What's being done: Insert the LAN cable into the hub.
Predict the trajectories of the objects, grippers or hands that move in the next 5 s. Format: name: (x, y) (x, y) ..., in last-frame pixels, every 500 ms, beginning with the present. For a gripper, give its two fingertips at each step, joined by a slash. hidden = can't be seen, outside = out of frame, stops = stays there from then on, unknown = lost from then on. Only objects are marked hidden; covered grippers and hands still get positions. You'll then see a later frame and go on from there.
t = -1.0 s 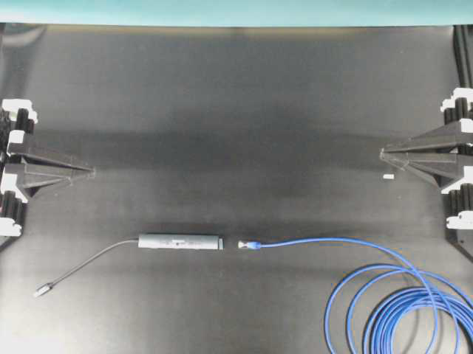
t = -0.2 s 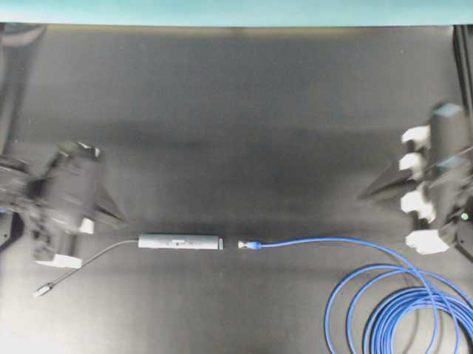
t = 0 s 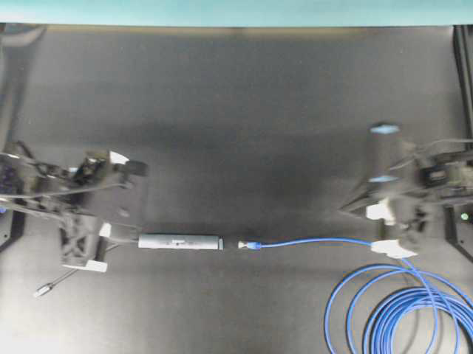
silver USB hub: (180, 241) (180, 241) (180, 241) (180, 241) (180, 241) (180, 242) (180, 241) (173, 236) (169, 231) (168, 233) (166, 229)
blue LAN cable plug: (250, 245) (250, 245) (250, 245) (250, 245) (250, 245) (250, 245) (250, 245) (250, 245) (250, 245) (249, 246) (234, 241)
robot's left gripper: (151, 221)/(150, 226) (176, 214)/(169, 247) (173, 206)/(168, 249) (167, 202)/(163, 242) (170, 221)/(165, 257) (177, 228)/(174, 256) (185, 236)/(183, 253) (182, 221)/(181, 239) (178, 219)/(178, 237) stops
robot's right gripper: (339, 208)/(339, 202) (320, 211)/(320, 205) (310, 212)/(310, 201) (308, 210)/(308, 200) (307, 210)/(307, 200) (307, 211)/(307, 200) (304, 217)/(305, 202) (280, 236)/(281, 199) (260, 261)/(258, 224) (255, 249)/(255, 240) (240, 246)/(240, 238)

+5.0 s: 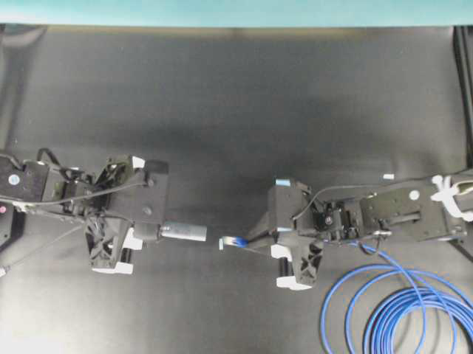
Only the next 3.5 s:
silver USB hub: (166, 229) (176, 230) (179, 230) (182, 230) (186, 231) stops
robot's left gripper: (177, 218)/(174, 237) (188, 219)/(184, 238) (192, 219)/(189, 238) (194, 222)/(191, 241) (199, 222)/(195, 241) (210, 222)/(205, 241) stops
robot's right gripper: (240, 246)/(240, 238) (233, 244)/(233, 236) (235, 242)/(235, 234) (234, 242)/(234, 234) (236, 242)/(236, 234) (234, 242)/(234, 234) (230, 242)/(230, 233) (237, 240)/(237, 232)

